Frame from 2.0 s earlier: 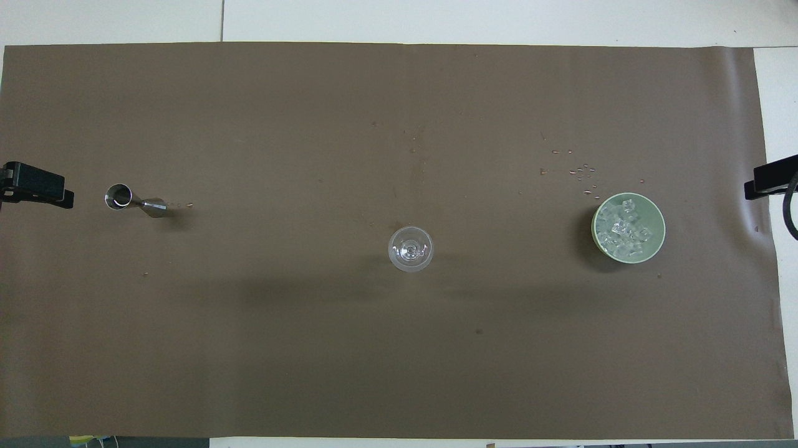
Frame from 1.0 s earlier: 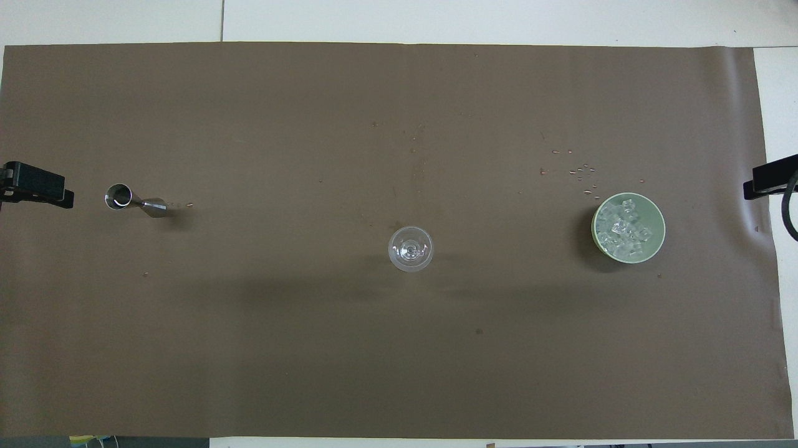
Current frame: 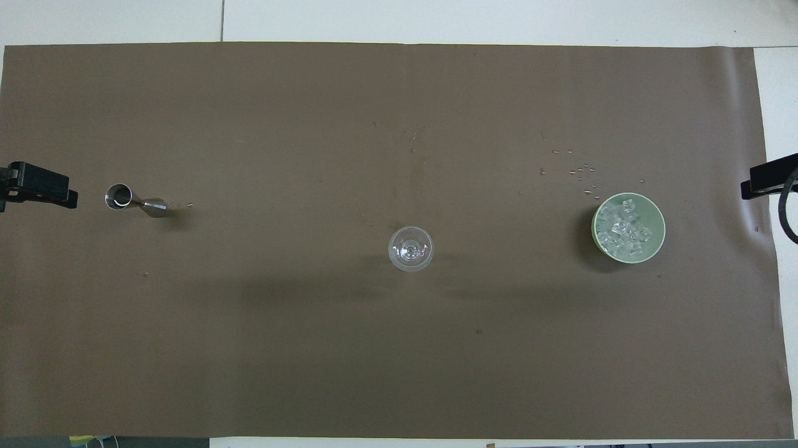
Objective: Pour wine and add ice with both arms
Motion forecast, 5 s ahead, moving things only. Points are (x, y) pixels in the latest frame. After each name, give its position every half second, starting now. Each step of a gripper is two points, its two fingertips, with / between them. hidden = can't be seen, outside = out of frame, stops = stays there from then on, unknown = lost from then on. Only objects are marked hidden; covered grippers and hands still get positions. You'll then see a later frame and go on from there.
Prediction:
robot's left gripper: (69, 200)/(1, 205) (69, 200)/(1, 204) (66, 199)/outside (76, 159)/(18, 186) (87, 128)/(56, 174) (69, 122)/(56, 169) (80, 134)/(72, 179) (99, 166)/(88, 209) (116, 179)/(116, 221) (122, 185)/(131, 226) (128, 191)/(143, 230)

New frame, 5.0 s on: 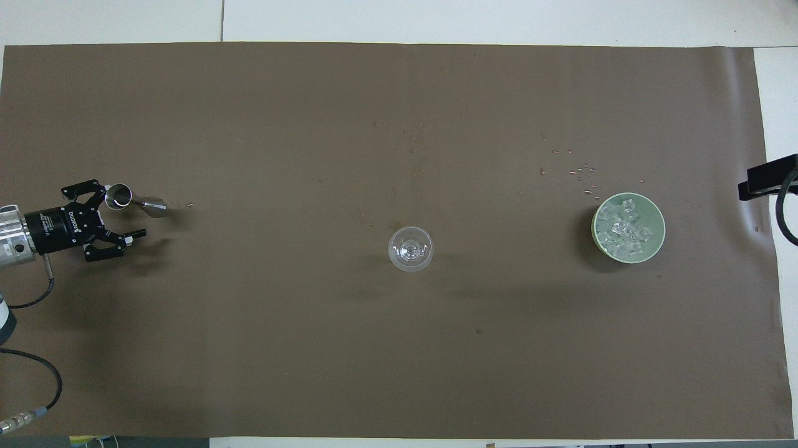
steel jigger: (135, 200) (135, 200) (135, 200) (131, 197) (126, 193) (142, 196) (195, 210) (301, 215) (335, 231) (369, 241) (374, 242)
robot's left gripper: (128, 191)/(143, 229) (128, 187)/(145, 226) (133, 185)/(150, 221) (142, 194)/(146, 203) (133, 189)/(138, 199) (137, 183)/(142, 195) (210, 206)/(212, 221) (307, 216)/(311, 230) (335, 229)/(338, 243) (365, 238)/(367, 251) (365, 236)/(366, 248)

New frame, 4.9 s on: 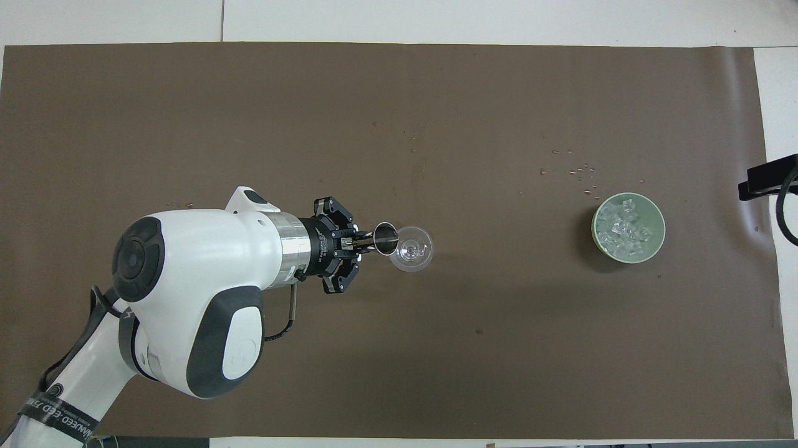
steel jigger: (373, 240) (379, 246) (379, 245) (378, 244) (378, 242) (378, 238) (374, 234) (373, 233) (373, 229) (332, 200) (238, 161)
robot's left gripper: (363, 234)/(365, 246) (364, 234)/(365, 247) (365, 230)/(365, 243) (364, 229)/(363, 241) (367, 228)/(364, 240) (367, 222)/(364, 234) (370, 225)/(366, 237) (362, 225)/(358, 237) (368, 222)/(366, 235) (319, 195)/(319, 208) (238, 164)/(240, 176)

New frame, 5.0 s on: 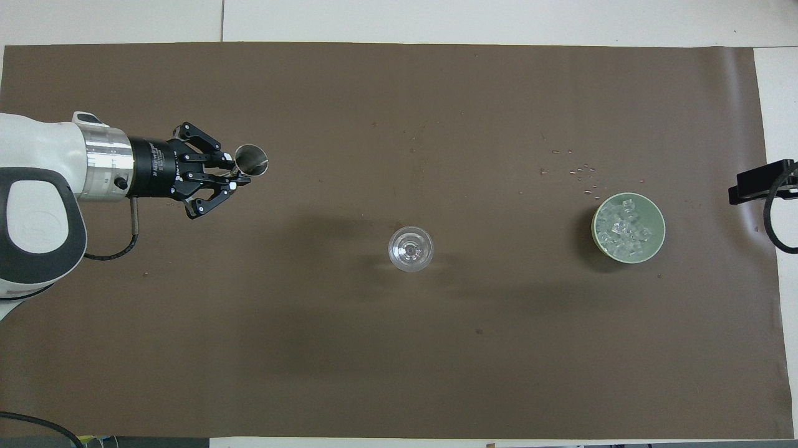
steel jigger: (246, 163) (147, 141) (124, 139) (135, 150) (148, 173) (158, 193) stops
robot's left gripper: (243, 166)/(246, 178) (152, 140)/(158, 151) (132, 136)/(140, 143) (142, 145)/(151, 151) (167, 171)/(176, 177) (163, 186)/(171, 192) (144, 185)/(179, 209) (133, 191)/(173, 216) (136, 191)/(170, 224) (117, 189)/(141, 229) (92, 178)/(86, 223)
robot's right gripper: outside/(738, 195) (737, 223)/(678, 222) (684, 217)/(634, 217) (656, 223)/(617, 224) (649, 225)/(618, 224) (640, 226)/(614, 226) (638, 231)/(613, 231) (636, 231)/(614, 231) (636, 230)/(614, 230) (634, 231)/(615, 230) (630, 232)/(618, 232)

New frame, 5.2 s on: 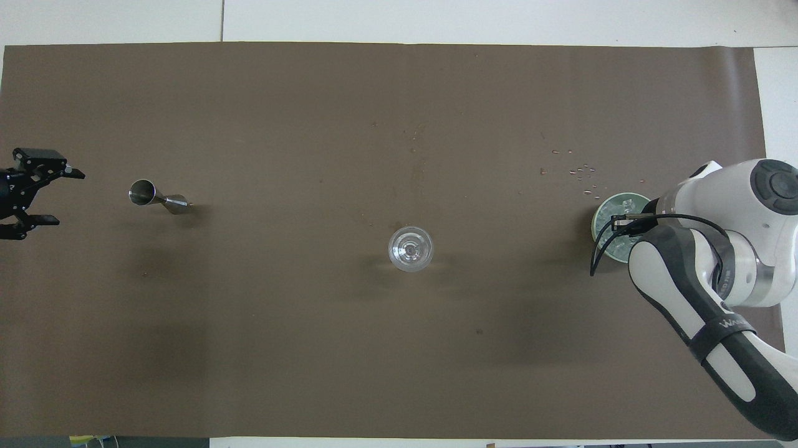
robot's left gripper: (77, 174)/(52, 217) (91, 159)/(40, 189) (99, 167)/(34, 185) (85, 194)/(18, 205) (69, 203)/(1, 214) stops
robot's right gripper: (630, 231)/(618, 231) (628, 215)/(615, 215) (509, 203)/(493, 202) (398, 244)/(383, 242) (410, 261)/(396, 259) (414, 263)/(400, 261) (420, 259)/(397, 256) (469, 225)/(433, 217) (596, 199)/(535, 184) (717, 200)/(654, 185) (795, 206)/(727, 202)

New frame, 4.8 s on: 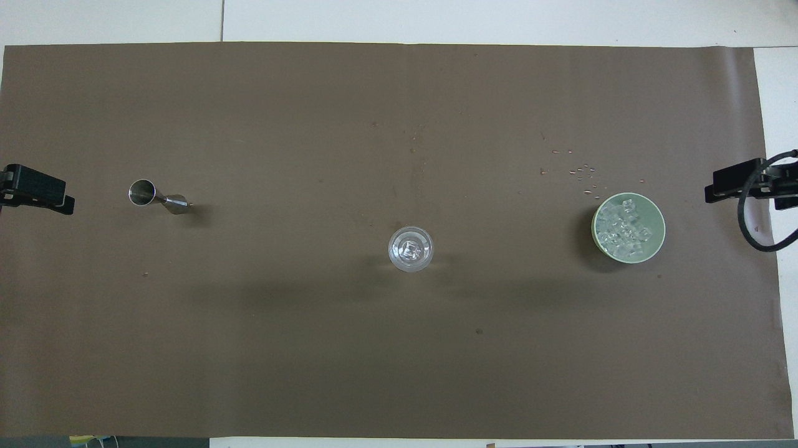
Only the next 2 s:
robot's right gripper: (775, 199)/(709, 193) outside/(739, 206) outside/(746, 204) stops

